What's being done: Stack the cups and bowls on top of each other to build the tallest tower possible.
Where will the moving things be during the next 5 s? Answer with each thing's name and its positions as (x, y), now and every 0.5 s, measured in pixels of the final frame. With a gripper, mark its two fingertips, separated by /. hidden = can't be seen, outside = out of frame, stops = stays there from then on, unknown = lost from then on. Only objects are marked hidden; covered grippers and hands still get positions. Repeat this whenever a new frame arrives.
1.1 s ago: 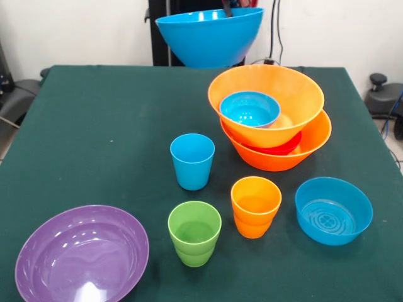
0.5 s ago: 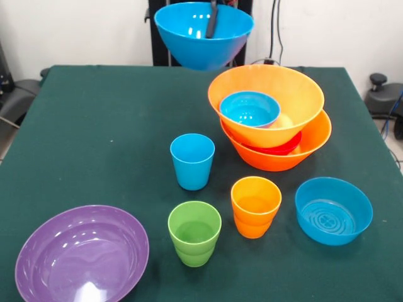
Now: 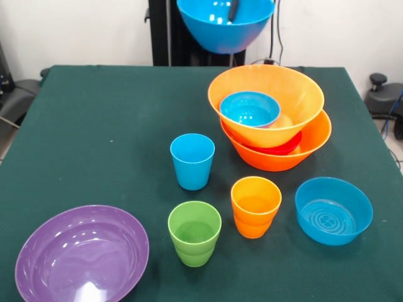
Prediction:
large blue bowl: (225, 20) (253, 25) (271, 32) (283, 37) (287, 43) (283, 47) (279, 48) (272, 48) (265, 48) (265, 50) (269, 55)
robot gripper: (230, 20)/(235, 16) (266, 24)/(270, 20) (285, 30)/(290, 27) (296, 36)/(301, 33) (299, 42)/(303, 38) (294, 46)/(298, 43) (290, 49)/(295, 45) (285, 48)/(289, 45) (281, 48)/(285, 44) (282, 50)/(287, 47) (286, 56)/(290, 52)

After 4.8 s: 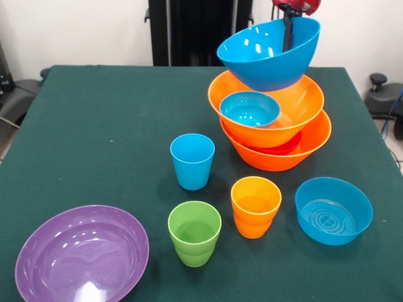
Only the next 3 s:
large blue bowl: (269, 53) (270, 57) (266, 56) (265, 69) (264, 75) (263, 75) (255, 74)
robot gripper: (285, 54)/(290, 50) (286, 59)/(290, 55) (282, 57)/(286, 53) (281, 70)/(285, 66) (280, 76)/(284, 72) (278, 77)/(282, 73) (270, 75)/(274, 71)

